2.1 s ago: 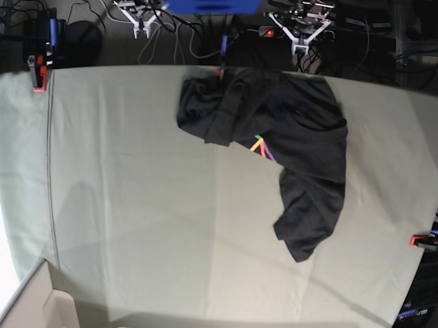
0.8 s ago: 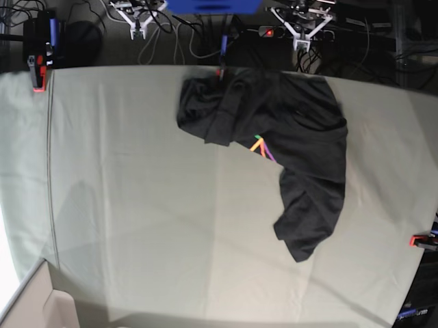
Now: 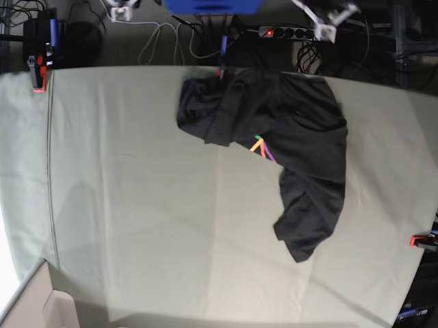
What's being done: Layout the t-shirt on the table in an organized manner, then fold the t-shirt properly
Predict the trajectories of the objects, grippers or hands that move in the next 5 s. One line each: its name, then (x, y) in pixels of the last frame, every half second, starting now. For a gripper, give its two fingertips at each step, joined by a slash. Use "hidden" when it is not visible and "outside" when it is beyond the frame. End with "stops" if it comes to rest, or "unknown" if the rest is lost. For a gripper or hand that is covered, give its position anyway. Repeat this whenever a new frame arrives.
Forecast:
dark grey t-shirt: (285, 139) (285, 139) (285, 139) (285, 139) (285, 139) (283, 140) (268, 150) (249, 163) (246, 163) stops
robot's left gripper: (310, 22)/(310, 22) (349, 81)/(348, 81) (378, 121)/(345, 130) (368, 114)/(339, 125) (334, 125)/(324, 128) (338, 156)/(337, 156) (227, 249)/(226, 248) (145, 274)/(144, 273) (147, 273)/(116, 266) (289, 262)/(256, 261) (328, 215)/(299, 218)
robot's right gripper: (136, 4)/(135, 4) (117, 59)/(116, 59) (105, 72)/(104, 72) (105, 76)/(104, 76) (105, 77)/(104, 77) (105, 78)/(104, 78) (73, 80)/(72, 80) (50, 74)/(49, 74) (51, 78)/(49, 78) (55, 81)/(54, 81) (54, 84)/(53, 84)

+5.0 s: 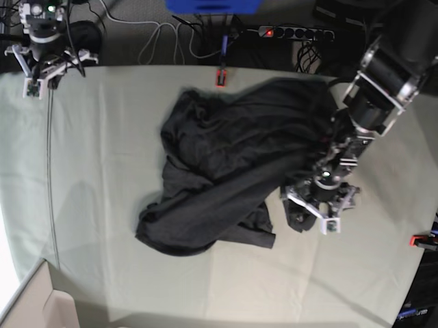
dark grey t-shirt: (245, 163) (247, 165) (250, 171) stops
robot's left gripper: (328, 215)/(299, 218) (307, 237)/(306, 237) (419, 250)/(418, 251) (430, 200)/(429, 200) (435, 177)/(418, 196) (434, 178)/(413, 196) (429, 163)/(408, 179) (428, 160)/(407, 177) (428, 157)/(407, 174) (424, 157)/(403, 174) (423, 152)/(402, 168)
robot's right gripper: (54, 84)/(53, 84) (52, 95)/(51, 95) (54, 120)/(53, 119) (107, 193)/(106, 193) (135, 225)/(134, 225) (138, 237)/(137, 237) (150, 238)/(126, 237) (133, 229)/(132, 229) (80, 233)/(79, 232) (88, 238)/(81, 236) (129, 219)/(101, 215)

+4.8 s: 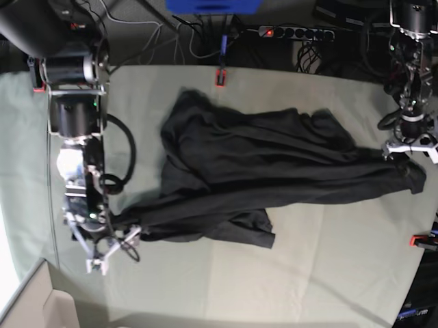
dark grey t-shirt: (250, 173) (250, 173) (238, 175) (206, 185) (194, 187) (192, 187) (207, 179) (208, 177) (208, 177) (210, 176) (213, 176)
robot's left gripper: (424, 156)/(403, 173) (423, 153)/(401, 169) (423, 155)/(402, 171) (387, 171)/(362, 185) (323, 167)/(294, 174) (301, 163)/(295, 164) (361, 150)/(360, 151) (377, 121)/(376, 121) (379, 125)/(378, 125) (381, 143)/(380, 144) (398, 151)/(397, 152)
robot's right gripper: (125, 241)/(97, 237) (128, 213)/(111, 211) (57, 232)/(56, 231) (34, 244)/(23, 237) (23, 230)/(2, 215) (28, 215)/(6, 200) (39, 202)/(17, 188) (70, 186)/(41, 179) (155, 115)/(125, 117) (172, 115)/(144, 116) (158, 105)/(157, 105)

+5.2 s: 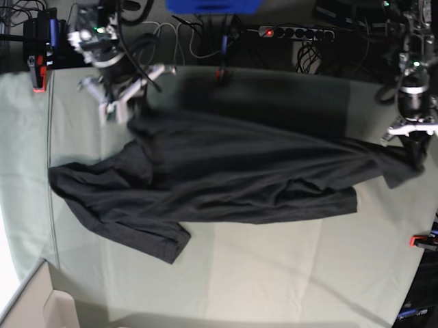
dark grey t-shirt: (214, 176) (216, 167) (222, 156) (223, 154) (223, 154) (219, 153) (212, 153) (209, 151) stops
robot's left gripper: (416, 163)/(415, 163) (417, 143)/(416, 143) (418, 133)/(417, 134) (418, 134)/(417, 135) (418, 133)/(417, 134) (418, 135)/(417, 136) (419, 136)/(418, 136) (417, 135)/(417, 136) (411, 117)/(404, 123) (398, 186)/(386, 196) (354, 188)/(343, 199)
robot's right gripper: (141, 111)/(139, 111) (135, 103)/(133, 103) (205, 58)/(193, 64) (168, 102)/(146, 108) (175, 131)/(155, 136) (145, 136)/(143, 137) (83, 123)/(81, 123) (71, 97)/(69, 96) (80, 93)/(66, 88) stops

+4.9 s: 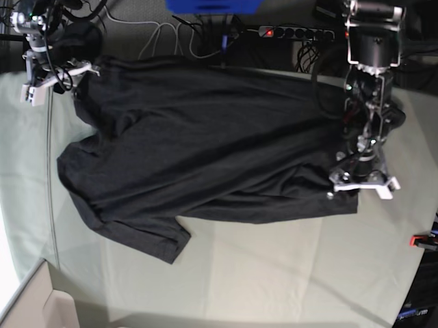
dark grey t-shirt: (209, 148) (209, 148) (214, 159) (220, 169) (220, 170) (220, 171) (220, 171) (220, 171) (220, 170) (221, 170) (225, 168)
robot's left gripper: (358, 187)/(347, 198) (341, 194)/(339, 195) (351, 295)/(350, 296) (358, 303)/(355, 305) (364, 263)/(348, 271) (383, 183)/(366, 190) (382, 174)/(366, 182) (366, 169)/(349, 175) (380, 152)/(365, 160) (374, 158)/(373, 158) (400, 152)/(399, 153)
robot's right gripper: (82, 94)/(65, 88) (78, 96)/(61, 90) (71, 101)/(53, 97) (62, 115)/(43, 111) (64, 114)/(46, 111) (66, 112)/(44, 107) (70, 110)/(48, 105) stops

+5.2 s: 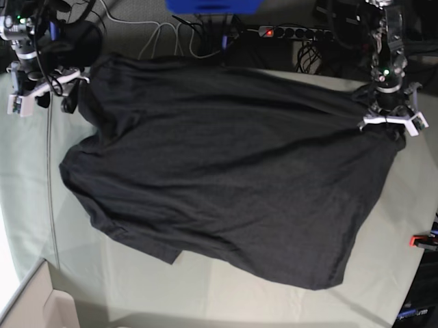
dark grey t-shirt: (227, 167) (227, 167) (227, 167) (228, 166) (230, 165) (231, 164) (231, 164) (230, 165) (229, 174) (234, 193) (237, 202)
robot's left gripper: (397, 136)/(392, 139) (400, 126)/(390, 132) (394, 128)/(384, 135) (397, 125)/(397, 125) (418, 105)/(418, 105) (417, 105)/(417, 105) (416, 105)/(416, 105) (417, 109)/(416, 110) (422, 135)/(422, 135) (417, 212)/(417, 212) (416, 199)/(415, 199)
robot's right gripper: (71, 107)/(49, 102) (77, 107)/(55, 102) (77, 106)/(55, 101) (77, 106)/(55, 101) (94, 95)/(71, 92) (100, 76)/(80, 72) (99, 69)/(79, 64) (98, 64)/(90, 61) (69, 113)/(68, 112) (63, 196)/(61, 196) (119, 210)/(106, 210)

